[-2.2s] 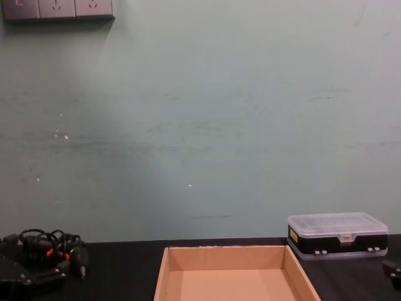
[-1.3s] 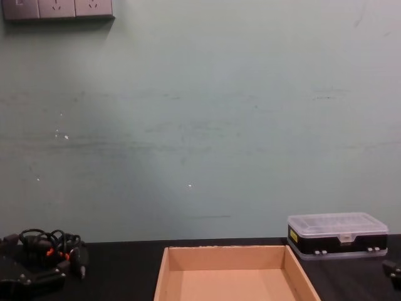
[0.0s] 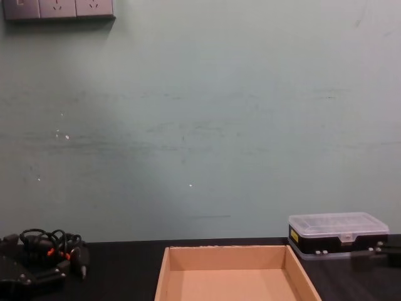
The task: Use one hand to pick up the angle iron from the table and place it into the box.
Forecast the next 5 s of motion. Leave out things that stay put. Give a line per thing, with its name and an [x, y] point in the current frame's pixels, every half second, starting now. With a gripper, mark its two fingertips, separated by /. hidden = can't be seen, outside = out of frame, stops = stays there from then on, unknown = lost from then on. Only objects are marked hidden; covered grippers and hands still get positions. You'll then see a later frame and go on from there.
silver angle bracket: hidden hidden hidden hidden hidden hidden hidden hidden [299, 293] [270, 257] [257, 248]
robot's right gripper: outside/[355, 263] outside outside outside outside outside outside outside outside/[283, 292] [248, 249]/[257, 239] [236, 241]/[248, 233]

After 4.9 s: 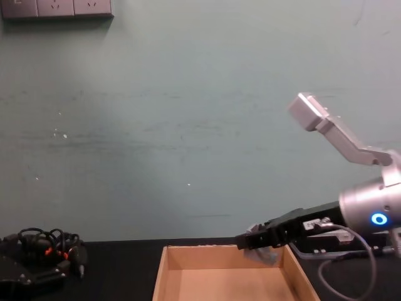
silver angle bracket: [259, 247] [246, 253] [247, 265] [247, 277] [247, 283] stops
robot's right gripper: [239, 242]/[251, 234] [226, 249]/[239, 241] [227, 269]/[240, 260] [222, 270]/[243, 256] [219, 273]/[247, 253] [222, 258]/[250, 239] [228, 297]/[256, 266] outside outside outside outside

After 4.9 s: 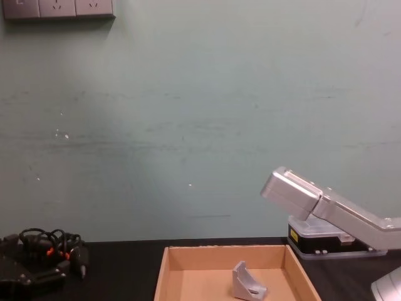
silver angle bracket: hidden hidden hidden hidden [224, 264] [216, 269] [216, 278] [228, 297] stops
robot's right gripper: outside outside outside outside [212, 267]/[223, 250] [205, 278]/[216, 262] [205, 287]/[216, 271] [203, 288]/[218, 268] [200, 293]/[222, 264] [200, 292]/[222, 263] [183, 274]/[206, 243]

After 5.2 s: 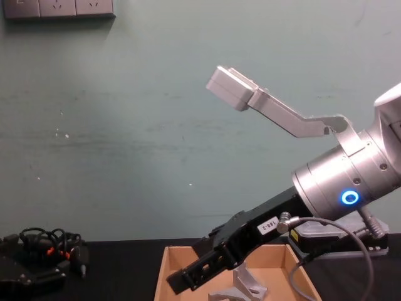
silver angle bracket: hidden hidden hidden hidden hidden hidden hidden hidden hidden [165, 274] [187, 272]
robot's right gripper: [174, 285]/[196, 251] outside outside outside outside outside outside outside outside [147, 289]/[149, 285] [184, 265]/[185, 262]

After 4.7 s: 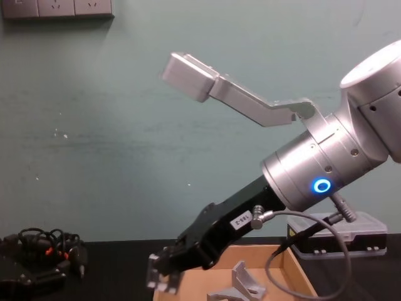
silver angle bracket: [165, 274] [197, 270] [209, 266] [208, 268] [196, 279] [189, 281] [184, 282] stops
robot's right gripper: [161, 266]/[163, 263] [194, 264]/[195, 261] [202, 260]/[204, 257] [203, 260]/[205, 257] [198, 267]/[206, 254] [193, 276]/[211, 247] [198, 256]/[224, 225] [224, 256]/[263, 232] [246, 270]/[288, 249] stops

